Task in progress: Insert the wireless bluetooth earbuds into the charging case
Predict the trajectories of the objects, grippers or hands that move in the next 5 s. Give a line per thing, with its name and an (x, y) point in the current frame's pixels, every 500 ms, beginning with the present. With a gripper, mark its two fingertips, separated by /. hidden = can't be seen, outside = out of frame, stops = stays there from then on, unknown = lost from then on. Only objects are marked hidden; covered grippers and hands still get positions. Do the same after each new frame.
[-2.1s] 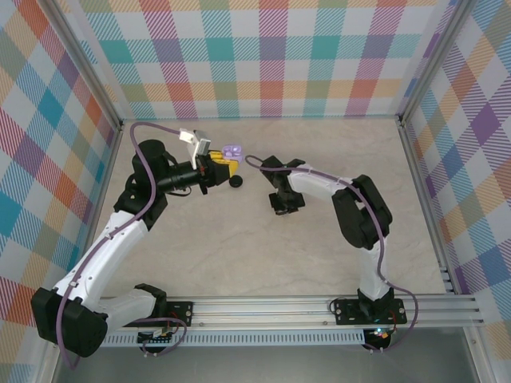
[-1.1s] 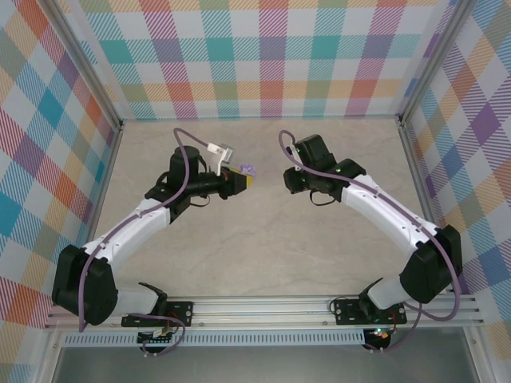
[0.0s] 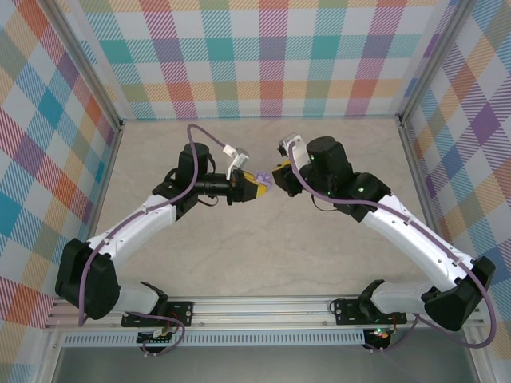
robot's right gripper: (273, 171)/(277, 168) (269, 173)/(273, 169) (266, 174)/(270, 171) (265, 176)/(270, 172) (263, 177)/(269, 171) (260, 176)/(268, 168) (260, 175)/(270, 167) (264, 171)/(276, 162) (262, 176)/(274, 167) (268, 175)/(281, 167) (269, 175)/(282, 167)

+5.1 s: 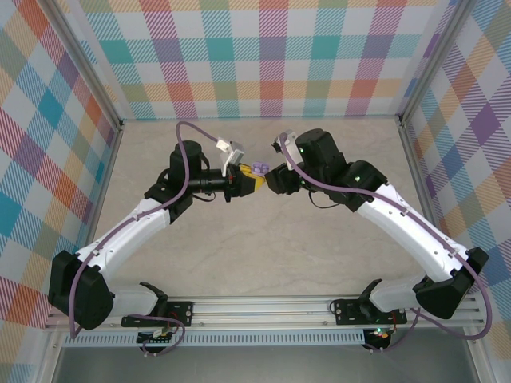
purple round charging case: (259, 171) (260, 174) (260, 176) (261, 176) (264, 179) (268, 181) (270, 181) (272, 180) (271, 185) (268, 197) (268, 201)
purple earbud: (256, 169) (257, 172) (256, 174) (257, 175) (261, 177) (263, 179) hidden hidden hidden hidden hidden
purple earbud: (263, 172) (264, 175) (264, 176) (265, 177) (269, 180) (271, 181) hidden hidden hidden hidden hidden
robot's left gripper: (262, 177)/(263, 181) (263, 180)/(264, 184) (262, 181)/(263, 185) (262, 182)/(263, 186) (267, 186)/(267, 190) (269, 186)/(269, 190) (271, 185)/(272, 188) (272, 184)/(274, 186) (270, 192)/(273, 192) (269, 202)/(274, 201) (268, 205)/(274, 204)
robot's right gripper: (269, 175)/(282, 167) (274, 171)/(288, 164) (276, 169)/(290, 163) (275, 170)/(289, 164) (277, 170)/(283, 169) (271, 173)/(275, 172) (276, 170)/(283, 168) (292, 171)/(301, 169) (295, 172)/(304, 171) stops

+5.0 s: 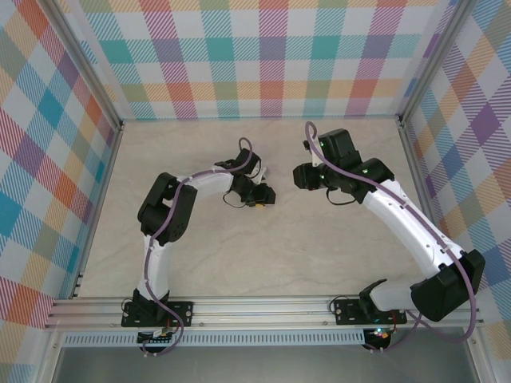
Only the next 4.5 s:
robot's left gripper: (267, 205)/(274, 204) (265, 204)/(278, 203) (251, 203)/(267, 204) (229, 190)/(248, 192) (182, 188)/(207, 188) (164, 196)/(193, 195) (166, 195)/(194, 195) (167, 189)/(194, 190) stops
robot's right gripper: (296, 176)/(306, 174) (296, 178)/(306, 176) (297, 180)/(309, 178) (306, 188)/(331, 184) (329, 191)/(359, 190) (344, 198)/(373, 202) (340, 195)/(367, 197) (336, 188)/(362, 188) stops

